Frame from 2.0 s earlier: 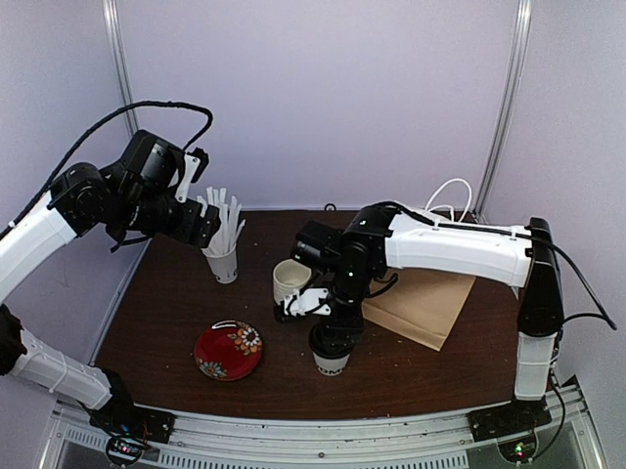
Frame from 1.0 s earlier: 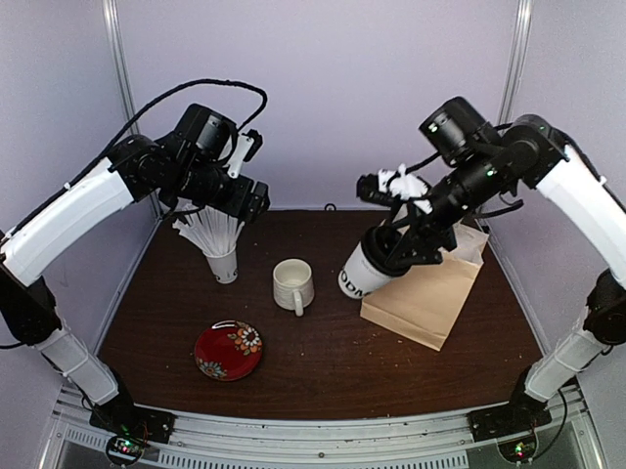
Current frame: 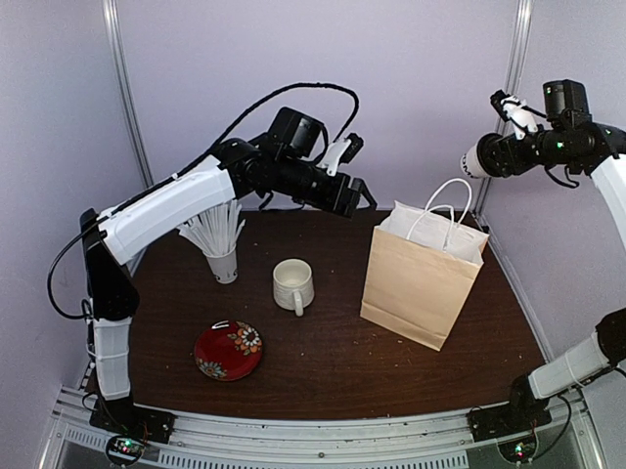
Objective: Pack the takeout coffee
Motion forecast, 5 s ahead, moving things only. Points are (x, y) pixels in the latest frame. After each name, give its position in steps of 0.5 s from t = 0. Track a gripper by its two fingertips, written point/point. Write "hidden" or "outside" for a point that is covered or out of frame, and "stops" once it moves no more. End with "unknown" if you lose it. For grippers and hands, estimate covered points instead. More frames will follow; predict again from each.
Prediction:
white lidded coffee cup: (483, 157) (484, 225) (483, 223) (482, 222) (478, 222) (476, 220) (474, 210) (474, 159) (456, 189) (437, 223) (422, 204)
brown paper bag: (423, 277) (422, 276) (417, 275) (391, 284) (377, 297) (378, 301) (377, 301) (373, 290) (369, 282) (365, 274) (368, 274)
robot's left gripper: (352, 203)/(375, 208) (377, 210)/(397, 214) (387, 217)/(388, 217) (360, 213)/(360, 213) (335, 240)/(336, 240) (322, 185)/(351, 198) (371, 221)/(387, 234) (380, 208)/(380, 208) (370, 190)/(370, 191) (371, 207)/(371, 207) (371, 203)/(371, 203)
robot's right gripper: (485, 157)/(508, 146) (482, 225)/(503, 214) (481, 220)/(503, 209) (480, 220)/(501, 209) (477, 219)/(497, 209) (475, 215)/(495, 204) (480, 207)/(499, 196) (499, 156)/(510, 142) (499, 187)/(497, 168) (467, 222)/(465, 196) (447, 200)/(451, 175)

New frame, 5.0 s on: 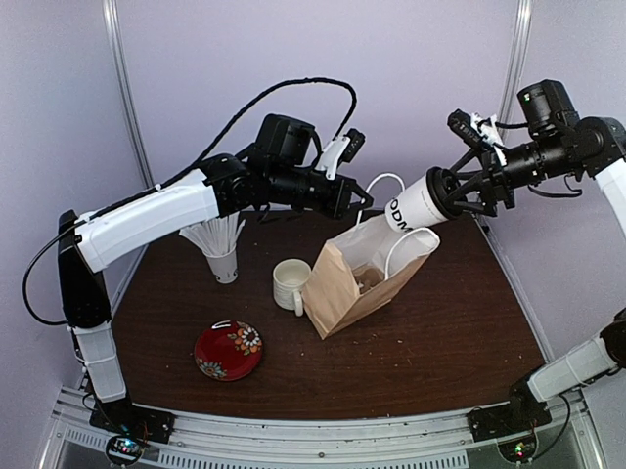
white lidded coffee cup: (421, 202) (406, 253) (388, 298) (394, 294) (372, 302) (349, 320) (377, 327) hidden (353, 282) (357, 273) (361, 270)
brown paper bag: (368, 274) (367, 278) (377, 307) (376, 313) (375, 313) (376, 319) (378, 328) (369, 320) (359, 308) (356, 307) (350, 315)
cardboard cup carrier: (358, 291) (357, 294) (356, 305) (363, 305) hidden hidden hidden hidden hidden hidden (353, 326)
robot's left gripper: (371, 203)/(371, 203) (364, 192)/(375, 197) (333, 188)/(351, 198) (295, 181)/(316, 189) (294, 206)/(314, 215) (262, 211)/(283, 223) (269, 219)/(290, 233) (266, 214)/(286, 229) (283, 253)/(305, 273) (311, 232)/(336, 244) (317, 248)/(334, 255)
robot's right gripper: (445, 202)/(449, 177) (426, 258)/(424, 223) (412, 310)/(399, 269) (407, 303)/(400, 263) (409, 306)/(402, 267) (351, 331)/(341, 289) (395, 346)/(381, 306) (380, 327)/(368, 285) (366, 292)/(362, 251) (370, 286)/(368, 247) (377, 280)/(376, 241)

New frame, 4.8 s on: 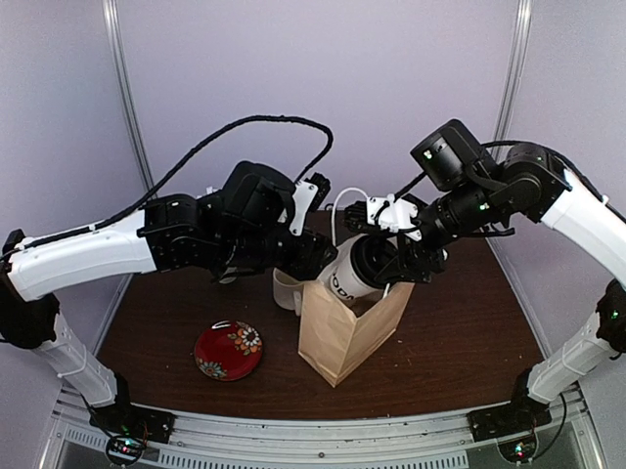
white lidded coffee cup: (359, 269) (366, 258) (373, 234) (379, 236) (390, 265) (392, 289) (391, 298) (374, 299) (374, 301) hidden hidden
brown paper bag: (355, 310) (348, 312) (348, 304) (345, 299) (361, 283) (365, 291) (367, 295) (363, 291) (364, 294) (368, 299) (372, 319)
cardboard cup carrier: (354, 322) hidden hidden hidden (352, 297) (353, 300) (355, 303) (352, 304) (353, 306) (356, 310) (357, 312)
robot's left gripper: (314, 243)/(335, 253) (328, 250)/(336, 253) (335, 244)/(335, 244) (337, 245)/(338, 245) (357, 234)/(357, 234) (367, 220)/(373, 242) (358, 218)/(366, 248) (358, 223)/(363, 241) (356, 231)/(360, 246) (340, 220)/(351, 250) (312, 192)/(329, 221)
robot's right gripper: (376, 279)/(375, 240) (377, 279)/(377, 241) (385, 246)/(388, 209) (392, 243)/(395, 207) (403, 269)/(401, 232) (404, 296)/(398, 258) (410, 304)/(400, 265) (400, 312)/(387, 270) (395, 313)/(384, 273) (399, 322)/(389, 284) (401, 340)/(391, 303)

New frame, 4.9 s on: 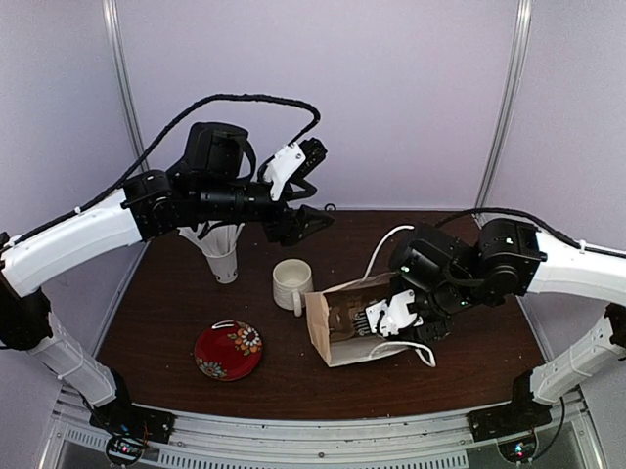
brown paper bag: (372, 317) (373, 324) (374, 324) (376, 328) (375, 325) (373, 320) (372, 313) (365, 300) (359, 290) (356, 296) (357, 296)
robot's left gripper: (315, 193)/(332, 222) (311, 192)/(329, 218) (316, 201)/(333, 226) (318, 202)/(335, 226) (325, 214)/(341, 238) (327, 216)/(342, 240) (326, 218)/(341, 242) (306, 222)/(322, 247) (278, 217)/(295, 241) (266, 217)/(283, 241) (264, 217)/(282, 241)
robot's right gripper: (402, 336)/(392, 299) (399, 337)/(390, 301) (394, 335)/(387, 299) (402, 339)/(392, 305) (400, 330)/(391, 296) (394, 325)/(386, 292) (388, 322)/(382, 288) (383, 310)/(378, 278) (372, 302)/(366, 276) (373, 310)/(366, 286) (374, 309)/(369, 285)

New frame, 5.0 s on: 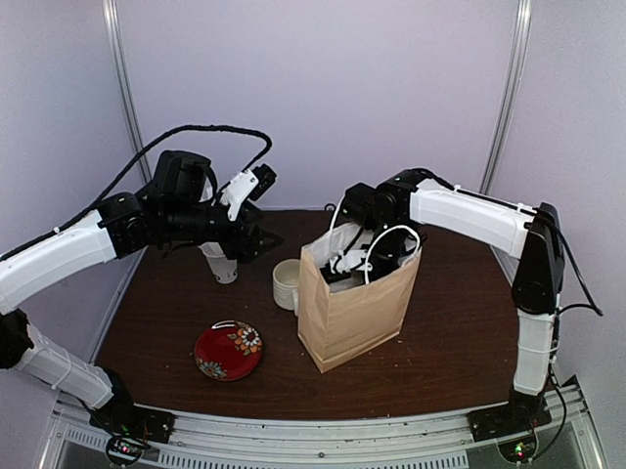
brown paper bag: (357, 296) (366, 279) (374, 299) (383, 310) (386, 309) (408, 315) (405, 338) (403, 349) (401, 319) (397, 293) (392, 301)
robot's left gripper: (264, 217)/(282, 241) (281, 206)/(299, 226) (316, 213)/(330, 226) (327, 220)/(339, 230) (331, 213)/(343, 224) (323, 213)/(335, 226) (319, 226)/(330, 239) (309, 218)/(323, 232) (303, 227)/(318, 241) (282, 217)/(298, 234) (245, 200)/(268, 219)
robot's right gripper: (374, 309)/(369, 285) (378, 295)/(375, 259) (383, 305)/(380, 277) (383, 305)/(380, 276) (394, 271)/(391, 232) (405, 216)/(409, 187) (400, 219)/(407, 190) (432, 258)/(433, 231) (426, 234)/(426, 234) (410, 207)/(410, 207) (382, 270)/(382, 269)

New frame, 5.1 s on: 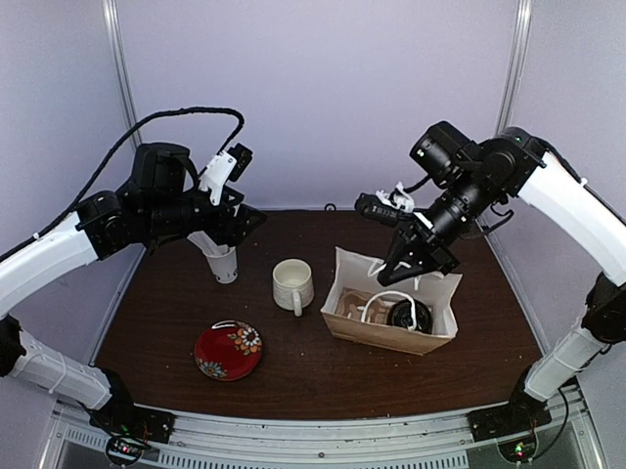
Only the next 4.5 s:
white lidded coffee cup: (407, 318) (401, 349) (407, 333) hidden hidden hidden hidden hidden hidden hidden
brown paper bag: (391, 302) (380, 358) (390, 336) (395, 290) (394, 285) stops
cardboard cup carrier: (379, 314) (379, 337) (379, 327) hidden hidden hidden hidden hidden hidden hidden
white wrapped straw: (231, 244) (231, 244) (231, 244) (231, 244) (231, 244) (231, 244) (230, 243) (232, 232) (287, 213) (342, 195)
robot's left gripper: (242, 198)/(265, 217) (237, 198)/(261, 218) (232, 199)/(257, 218) (206, 205)/(230, 215) (230, 209)/(250, 217) (232, 218)/(249, 224) (238, 222)/(243, 225) (213, 189)/(214, 190) (231, 140)/(231, 140) (322, 162)/(322, 162)
robot's right gripper: (382, 283)/(382, 283) (394, 334)/(394, 334) (399, 266)/(399, 266) (392, 221)/(394, 219) (414, 189)/(431, 172) (441, 182)/(459, 167) (438, 185)/(456, 171) (439, 185)/(456, 170) (448, 178)/(468, 166) (458, 189)/(480, 178)

